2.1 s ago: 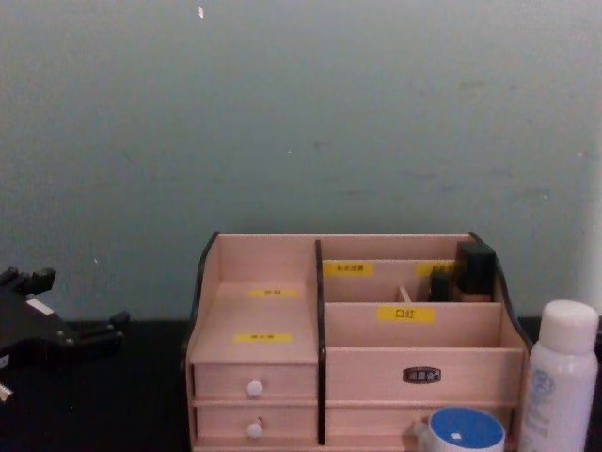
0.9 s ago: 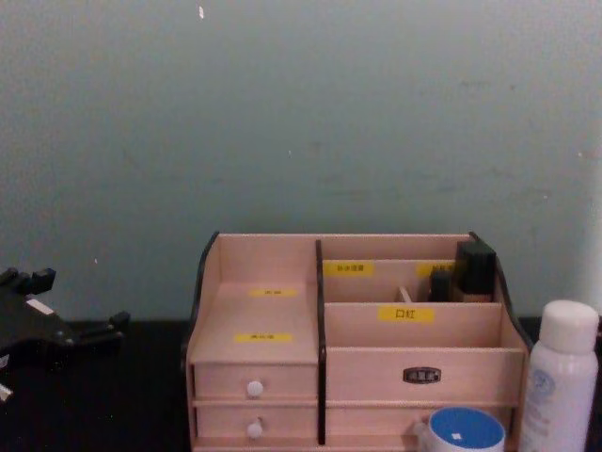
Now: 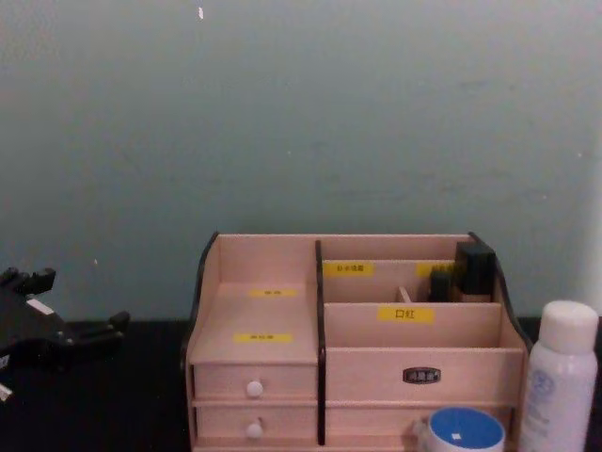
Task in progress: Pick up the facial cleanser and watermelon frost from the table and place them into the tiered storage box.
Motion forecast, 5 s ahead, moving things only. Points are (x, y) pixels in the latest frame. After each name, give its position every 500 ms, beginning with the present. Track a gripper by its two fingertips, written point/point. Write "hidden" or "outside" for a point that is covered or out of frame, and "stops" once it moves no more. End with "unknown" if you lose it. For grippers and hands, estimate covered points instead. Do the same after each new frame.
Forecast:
robot's right gripper: outside outside outside (579, 425)/outside (554, 424)/outside (536, 425)/(593, 386) (530, 427)/(587, 386) (534, 410)/(594, 374) (530, 405)/(591, 373) (529, 405)/(590, 375) (531, 404)/(587, 376)

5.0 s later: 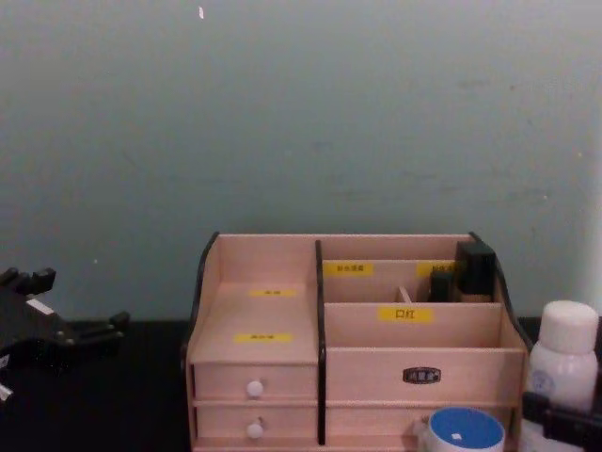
white spray bottle: (559, 394) (562, 393) (562, 391) (562, 379) (557, 354) (540, 327) (518, 302) (496, 276) (474, 251) (454, 237) (432, 225)
robot's right gripper: (531, 404)/(587, 376) (540, 397)/(576, 379) (540, 398)/(576, 379) (540, 385)/(575, 365) (543, 351)/(578, 330) (519, 327)/(551, 306) (491, 306)/(522, 286) (467, 282)/(497, 264) (453, 250)/(483, 235) (434, 236)/(464, 221) (413, 226)/(442, 212)

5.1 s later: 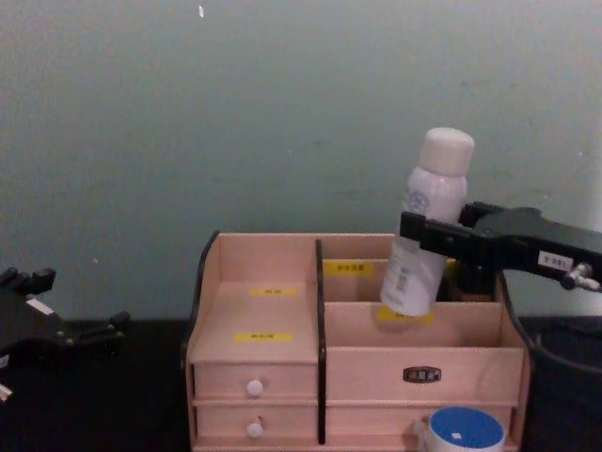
white spray bottle: (427, 222) (413, 212) (406, 211) (398, 215) (390, 221) (382, 227) (378, 235) (378, 245) (379, 250) (379, 254) (376, 262)
robot's right gripper: (408, 222)/(438, 209) (395, 211)/(425, 198) (387, 211)/(418, 198) (379, 212)/(409, 200) (366, 216)/(396, 204) (360, 225)/(390, 213) (359, 236)/(389, 223) (359, 246)/(389, 233) (359, 254)/(389, 241) (359, 254)/(390, 241) (351, 258)/(400, 237)

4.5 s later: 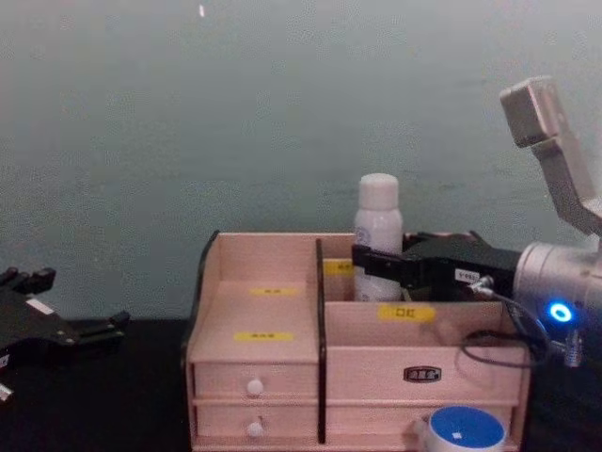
white spray bottle: (379, 254) (376, 262) (373, 270) stops
robot's right gripper: (359, 254)/(390, 241) (351, 258)/(400, 237) (351, 257)/(401, 235) (372, 239)/(425, 214) (429, 253)/(482, 221) (467, 325)/(515, 282) (469, 399)/(518, 351) (451, 420)/(504, 373) (454, 450)/(506, 404) outside/(504, 421) outside/(499, 427)

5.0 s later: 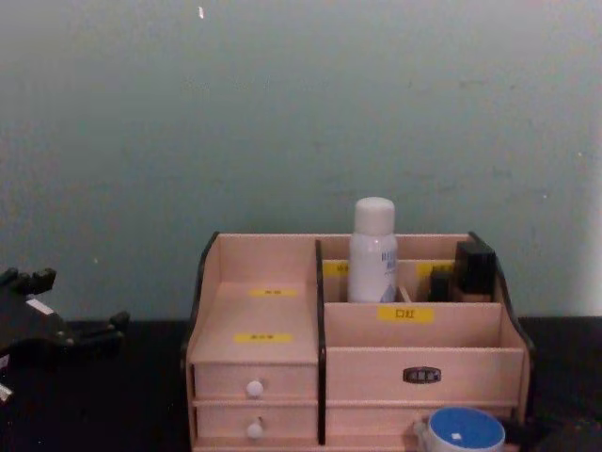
robot's right gripper: outside/(499, 427) outside/(495, 423) outside/(488, 420) outside/(484, 417) outside/(492, 418) outside/(493, 416) outside/(494, 416) outside/(494, 417) outside/(487, 420) stops

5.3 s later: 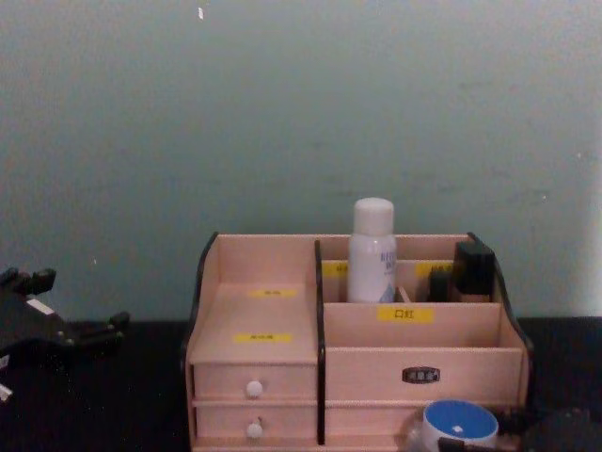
frosted jar with blue lid: (453, 446) (450, 441) (444, 433) (430, 425) (403, 407) (368, 383) (334, 354) (299, 325) (279, 311) (267, 303) (262, 299)
robot's right gripper: (449, 450)/(485, 421) (447, 440)/(483, 409) (444, 433)/(478, 400) (434, 427)/(464, 389) (406, 411)/(435, 370) (371, 385)/(400, 346) (338, 353)/(367, 315) (296, 323)/(327, 288) (270, 305)/(303, 274) (258, 295)/(292, 267) (251, 292)/(286, 266)

